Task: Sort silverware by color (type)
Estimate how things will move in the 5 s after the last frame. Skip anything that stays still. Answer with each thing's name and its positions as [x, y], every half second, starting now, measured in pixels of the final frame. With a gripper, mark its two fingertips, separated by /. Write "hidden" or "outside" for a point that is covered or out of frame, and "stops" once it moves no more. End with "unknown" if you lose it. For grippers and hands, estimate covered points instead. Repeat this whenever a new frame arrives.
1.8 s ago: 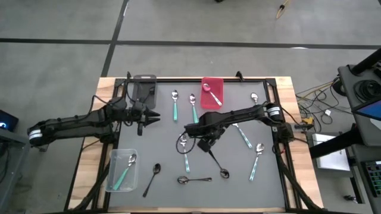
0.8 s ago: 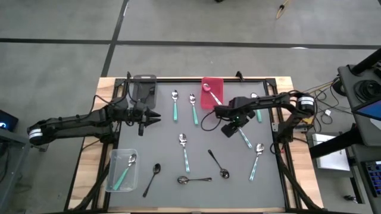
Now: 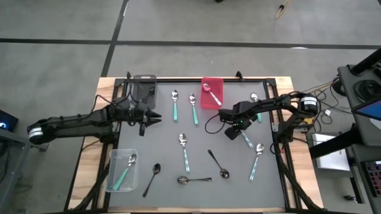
spoon with patterned blue handle: [241, 132] [237, 128] [234, 125] [230, 119] [227, 110] [223, 101] [220, 94] [217, 91] [214, 91] stops
robot's left gripper: [161, 117]/[161, 120] [162, 117]/[162, 120] [162, 117]/[162, 120] [163, 114]/[163, 116] [163, 109]/[164, 111] [162, 105]/[163, 107] [162, 104]/[163, 107] [162, 104]/[163, 107] [162, 104]/[163, 107] [162, 103]/[163, 106] [162, 100]/[163, 103]
robot's right gripper: [238, 132]/[241, 129] [238, 132]/[239, 131] [236, 126]/[236, 126] [217, 119]/[217, 119] [207, 98]/[207, 98] [216, 97]/[216, 97] [222, 94]/[222, 94] [215, 93]/[215, 93] [214, 92]/[214, 92] stops

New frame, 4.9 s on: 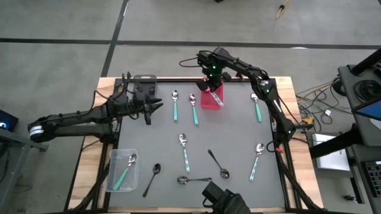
robot's left gripper: [162, 100]/[163, 103] [162, 101]/[163, 103] [162, 101]/[163, 104] [163, 106]/[164, 109] [156, 113]/[156, 116] [153, 123]/[153, 126] [153, 124]/[152, 127] [153, 123]/[152, 126] stops

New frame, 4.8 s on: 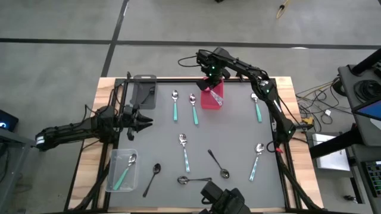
robot's left gripper: [153, 121]/[152, 124] [154, 123]/[153, 125] [155, 125]/[155, 127] [157, 129]/[157, 130] [165, 146]/[166, 148] [160, 167]/[162, 169] [156, 178]/[158, 181] [159, 177]/[161, 180] [161, 183]/[163, 188] [151, 177]/[154, 184] [148, 177]/[151, 183]
robot's right gripper: [210, 89]/[212, 88] [207, 85]/[210, 83] [187, 85]/[188, 83] [187, 95]/[188, 93] [189, 98]/[190, 95] [191, 99]/[191, 97] [192, 100]/[193, 97] [192, 100]/[193, 97] [194, 102]/[195, 100] stops

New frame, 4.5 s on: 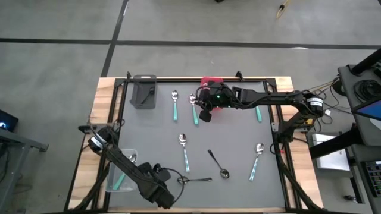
black spoon: [152, 179] [152, 179] [152, 179] [152, 179] [152, 180] [154, 170] [158, 147] [160, 130] hidden [143, 82] [142, 86]
robot's left gripper: [151, 177]/[154, 184] [148, 177]/[151, 183] [149, 176]/[152, 182] [150, 176]/[152, 181] [152, 180]/[153, 181] [158, 181]/[158, 181] [158, 157]/[158, 157] [155, 116]/[155, 116] [147, 88]/[147, 88] [142, 82]/[142, 82] [142, 88]/[142, 88]
robot's right gripper: [194, 103]/[195, 101] [194, 103]/[195, 101] [194, 103]/[195, 101] [195, 104]/[196, 101] [195, 104]/[196, 101] [196, 104]/[197, 102] [201, 107]/[202, 104] [206, 108]/[206, 106] [205, 101]/[205, 98] stops

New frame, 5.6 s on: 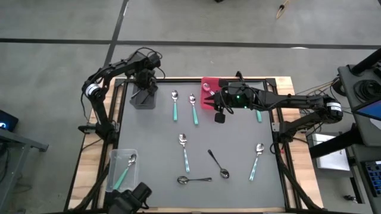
robot's left gripper: [141, 90]/[141, 90] [142, 92]/[142, 92] [143, 93]/[143, 93] [143, 93]/[144, 93] [152, 88]/[153, 89] [166, 102]/[167, 102] [164, 121]/[164, 122] [159, 124]/[159, 125] [157, 124]/[157, 125] [153, 129]/[153, 130] [155, 140]/[155, 141]
robot's right gripper: [204, 103]/[204, 100] [204, 103]/[204, 100] [204, 103]/[204, 100] [204, 103]/[204, 101] [204, 103]/[204, 101] [203, 102]/[204, 99] [203, 102]/[203, 99] [198, 109]/[199, 107] [188, 119]/[189, 117] [188, 133]/[189, 131] [194, 138]/[195, 136]

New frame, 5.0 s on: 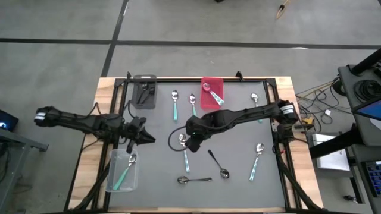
spoon with teal handle: [194, 109] [194, 109] [194, 109] [194, 109] [194, 109] [194, 109] [194, 109] [194, 109] [191, 111] [185, 110] [180, 108]
robot's left gripper: [155, 140]/[155, 141] [157, 132]/[157, 133] [157, 130]/[157, 131] [157, 129]/[157, 131] [158, 130]/[158, 131] [158, 130]/[158, 131] [158, 130]/[158, 131] [159, 130]/[159, 132] [159, 131]/[159, 132] [160, 126]/[159, 127] [163, 120]/[163, 122]
robot's right gripper: [194, 138]/[195, 136] [195, 118]/[197, 117] [194, 117]/[196, 116] [192, 117]/[195, 115] [191, 116]/[196, 113] [192, 116]/[197, 114] [193, 118]/[198, 116] [194, 119]/[198, 117] [195, 119]/[196, 118] [191, 116]/[193, 114] [183, 123]/[184, 120]

